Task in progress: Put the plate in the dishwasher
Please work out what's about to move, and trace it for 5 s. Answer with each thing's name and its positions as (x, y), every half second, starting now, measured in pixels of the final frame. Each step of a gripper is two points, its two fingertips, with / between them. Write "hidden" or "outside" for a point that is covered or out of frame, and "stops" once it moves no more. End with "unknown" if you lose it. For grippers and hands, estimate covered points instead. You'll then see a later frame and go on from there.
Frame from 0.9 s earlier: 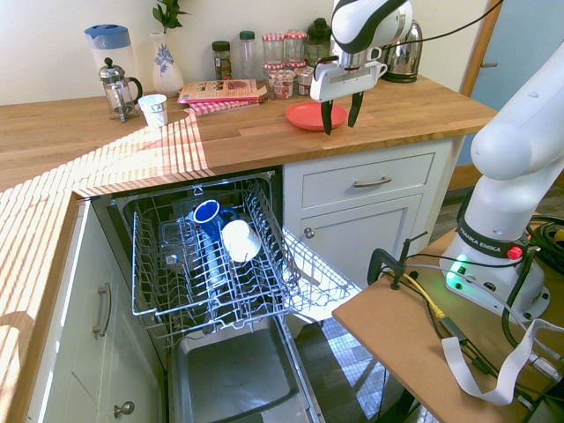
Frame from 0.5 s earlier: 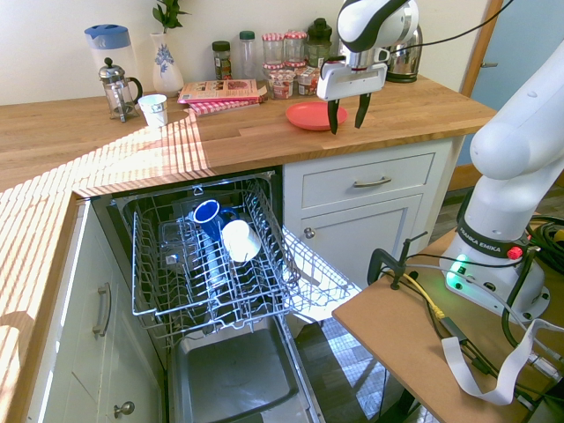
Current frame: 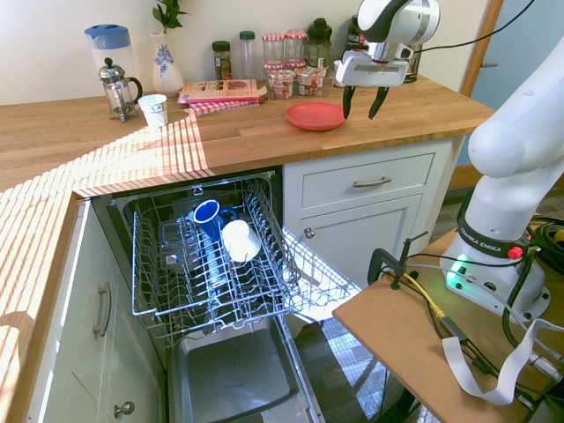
red plate: (316, 115) (316, 115) (316, 115) (312, 116) (305, 116) (300, 114) (271, 81) (225, 121) (205, 203) (204, 241) (203, 256)
gripper: (370, 116)/(347, 115) (361, 114)/(339, 110) (345, 114)/(324, 109) (340, 115)/(321, 110) (332, 115)/(320, 112) (327, 114)/(322, 113) (311, 69)/(311, 69) (224, 65)/(224, 65) (208, 176)/(208, 176) (175, 216)/(175, 216) (190, 230)/(190, 232)

